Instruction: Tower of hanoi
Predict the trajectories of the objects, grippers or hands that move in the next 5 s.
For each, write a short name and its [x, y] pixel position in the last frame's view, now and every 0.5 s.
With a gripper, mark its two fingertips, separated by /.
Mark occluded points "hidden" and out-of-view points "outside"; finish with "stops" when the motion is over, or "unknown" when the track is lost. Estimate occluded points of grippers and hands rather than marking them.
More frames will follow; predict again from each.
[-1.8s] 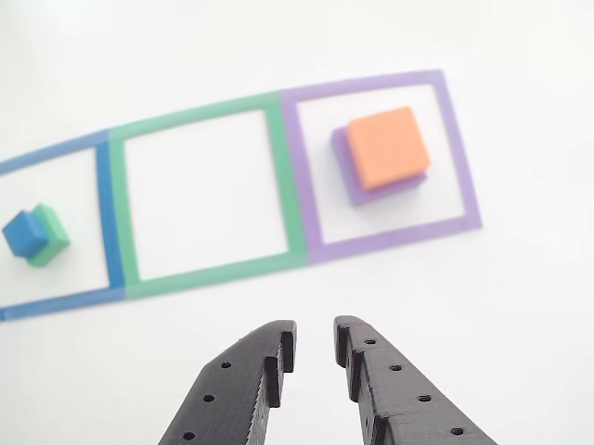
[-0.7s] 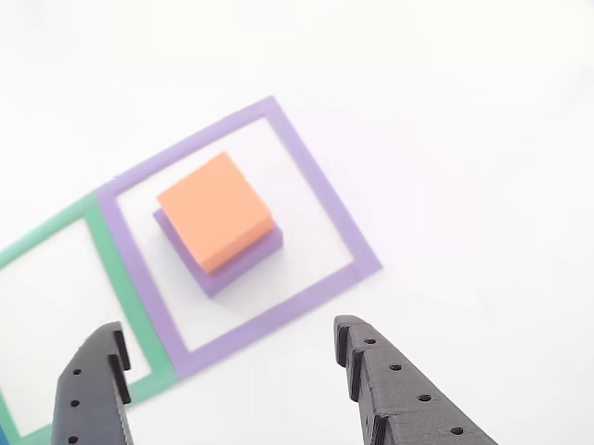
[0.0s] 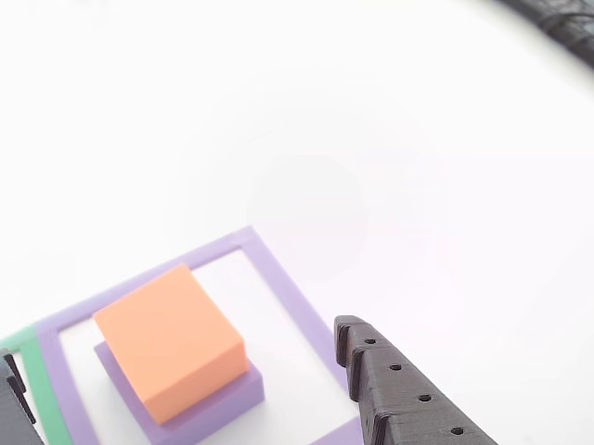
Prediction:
orange block: [173, 345] [174, 328] [176, 345] [198, 353] [221, 361] [240, 355] [251, 333] [252, 324] stops
small blue cube: hidden hidden hidden hidden hidden hidden hidden hidden hidden [0, 242] [24, 199]
green block: hidden hidden hidden hidden hidden hidden hidden hidden hidden [15, 240] [42, 199]
black robot gripper: [6, 352]/[341, 320] [3, 353]/[341, 320] [3, 353]/[341, 320] [32, 345]/[341, 320] [62, 337]/[341, 320] [108, 328]/[342, 320] [153, 321]/[345, 319] stops

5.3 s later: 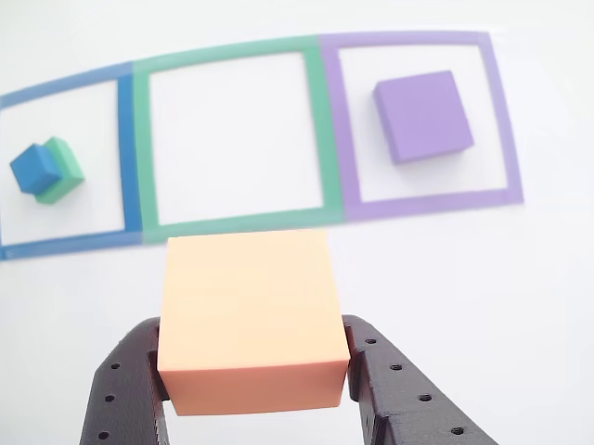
orange block: [252, 324] [252, 324] [252, 324] [252, 324] [252, 323] [269, 361] [297, 361] [364, 190] [418, 136] [460, 221] [502, 353]
small blue cube: [36, 170] [0, 229] hidden hidden hidden hidden hidden [99, 154] [181, 72] [183, 135] [154, 249]
green block: [55, 172] [17, 231] hidden hidden hidden hidden [15, 344] [118, 159] [193, 79] [196, 150] [173, 275]
black robot gripper: [158, 321]/[347, 319] [158, 321]/[347, 319] [158, 321]/[347, 319] [153, 321]/[346, 319] [148, 322]/[345, 319] [145, 322]/[342, 319] [181, 322]/[341, 320] [278, 322]/[341, 320] [245, 321]/[341, 320] [146, 328]/[341, 320] [34, 343]/[341, 320]

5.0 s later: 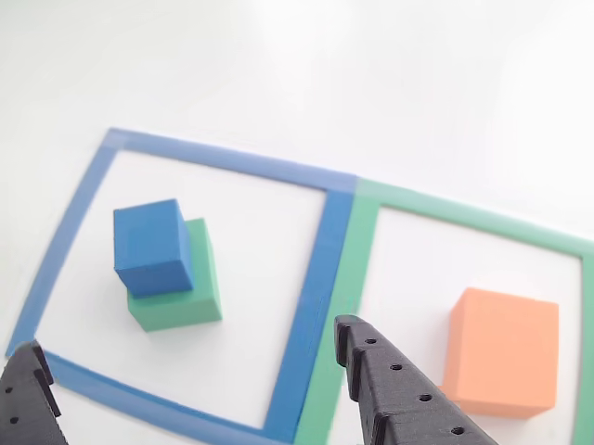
orange block: [502, 353] [553, 404] [592, 443] [592, 443] [592, 443] [592, 443] [592, 443] [545, 443] [453, 410] [323, 236] [205, 248]
small blue cube: [154, 249] [179, 311] [207, 362] [239, 368] [257, 359] [276, 350] [291, 342] stops
green block: [173, 275] [197, 342] [224, 397] [253, 403] [267, 396] [273, 387] [278, 379] [247, 379] [196, 354] [143, 222] [43, 282]
black robot gripper: [34, 343]/[341, 320] [32, 343]/[341, 320] [31, 343]/[341, 320] [38, 341]/[341, 320] [84, 332]/[341, 320] [169, 325]/[343, 319] [237, 320]/[345, 319] stops

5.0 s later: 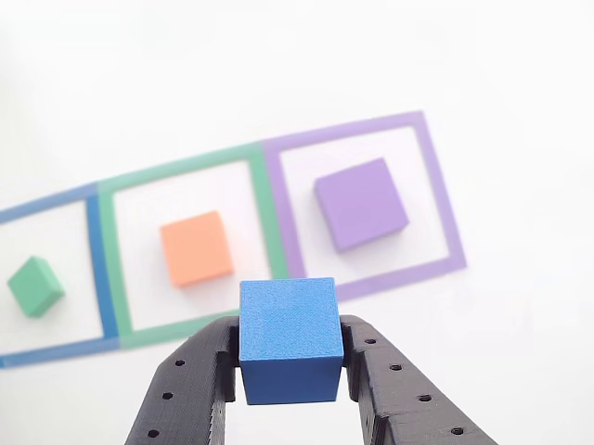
orange block: [197, 248] [95, 350] [0, 443] [0, 443] [0, 443] [0, 443] [41, 395] [171, 242] [309, 126] [387, 154] [455, 240]
small blue cube: [291, 342] [291, 342] [291, 342] [291, 342] [289, 350] [288, 365] [288, 307] [375, 188] [487, 127] [527, 142] hidden
green block: [36, 286] hidden hidden hidden hidden hidden hidden hidden [114, 124] [160, 117] [167, 176]
black robot gripper: [237, 320]/[345, 319] [237, 320]/[345, 319] [237, 320]/[345, 319] [237, 320]/[345, 319] [234, 320]/[343, 320] [155, 324]/[341, 320] [201, 322]/[341, 320] [273, 322]/[341, 320] [286, 323]/[341, 320] [195, 328]/[341, 320] [52, 338]/[341, 320]

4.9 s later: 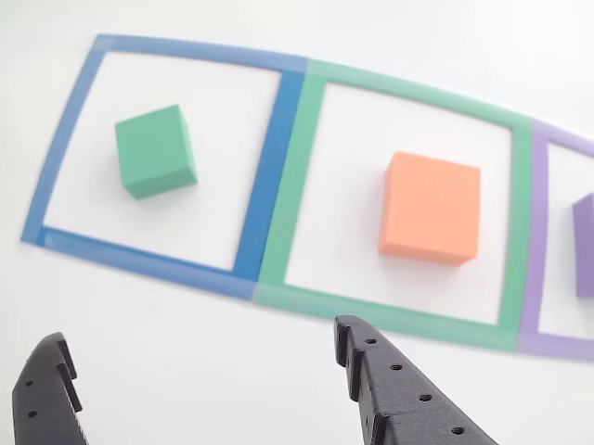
orange block: [430, 209] [525, 326] [575, 394] [592, 442] hidden hidden hidden hidden hidden [393, 241] [332, 228]
small blue cube: hidden hidden hidden hidden hidden hidden hidden hidden hidden [548, 274] [522, 238]
green block: [157, 152] [197, 244] [208, 308] [221, 347] [247, 363] [261, 371] [269, 349] stops
black robot gripper: [59, 336]/[341, 320] [31, 343]/[341, 320] [31, 344]/[341, 320] [31, 344]/[341, 320] [73, 335]/[341, 320] [136, 323]/[341, 320] [196, 320]/[346, 319] stops

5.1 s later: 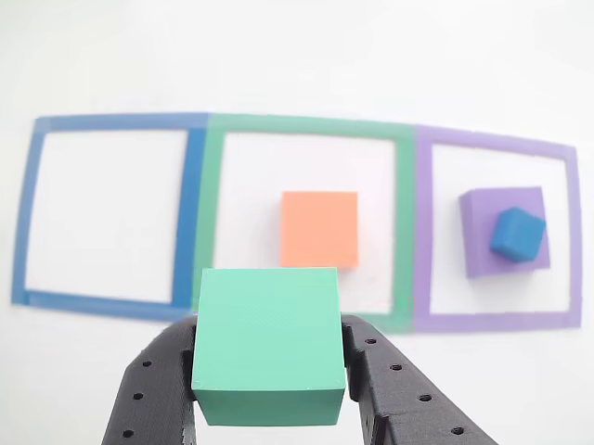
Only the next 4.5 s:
orange block: [319, 230] [288, 310] [264, 378] [269, 388] [273, 388] [265, 387] [260, 414] [246, 307] [169, 198] [109, 226]
small blue cube: [518, 235] [555, 280] [587, 318] [592, 320] [592, 317] [592, 312] [589, 342] [501, 272] [342, 138] [270, 138]
green block: [269, 349] [269, 349] [269, 349] [269, 349] [269, 349] [269, 355] [260, 388] [244, 304] [161, 196] [97, 223]
black robot gripper: [196, 320]/[346, 319] [196, 320]/[346, 319] [196, 320]/[346, 319] [196, 320]/[346, 319] [196, 320]/[346, 319] [153, 325]/[344, 319] [62, 336]/[341, 320] [199, 324]/[341, 320] [279, 323]/[341, 320] [201, 319]/[341, 320]

